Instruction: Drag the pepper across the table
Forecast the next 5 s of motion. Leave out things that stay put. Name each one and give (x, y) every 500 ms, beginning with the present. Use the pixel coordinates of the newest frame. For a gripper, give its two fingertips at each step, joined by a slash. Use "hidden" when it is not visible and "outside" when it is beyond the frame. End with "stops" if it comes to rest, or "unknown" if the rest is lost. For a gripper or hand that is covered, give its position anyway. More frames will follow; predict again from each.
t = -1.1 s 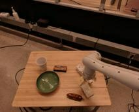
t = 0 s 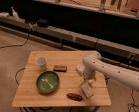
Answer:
robot's right gripper: (94, 82)/(81, 87) (94, 82)/(81, 87) (94, 82)/(81, 87) (89, 77)/(78, 85) (86, 75)/(77, 84) (80, 78)/(74, 91) (79, 81)/(73, 94) (79, 81)/(73, 95) (78, 87)/(74, 102) (79, 91)/(74, 106) (79, 92)/(75, 107)

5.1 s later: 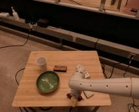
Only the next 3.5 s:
dark red pepper: (74, 97) (74, 97) (73, 96) (73, 92) (79, 85) (84, 83) (89, 81) (94, 80)
grey rectangular sponge: (87, 91) (87, 91) (87, 91) (87, 91) (90, 88) (95, 88) (100, 87) (105, 87)
white power strip: (84, 74) (84, 74) (84, 74) (84, 74) (85, 74) (86, 74) (86, 73) (87, 72)
robot's right gripper: (79, 92)/(75, 107) (77, 95)/(76, 101) (76, 95)/(75, 98) (76, 90)/(76, 92) (81, 84)/(80, 87) (87, 83)/(86, 85) (93, 82)/(92, 84) (97, 81)/(96, 83)

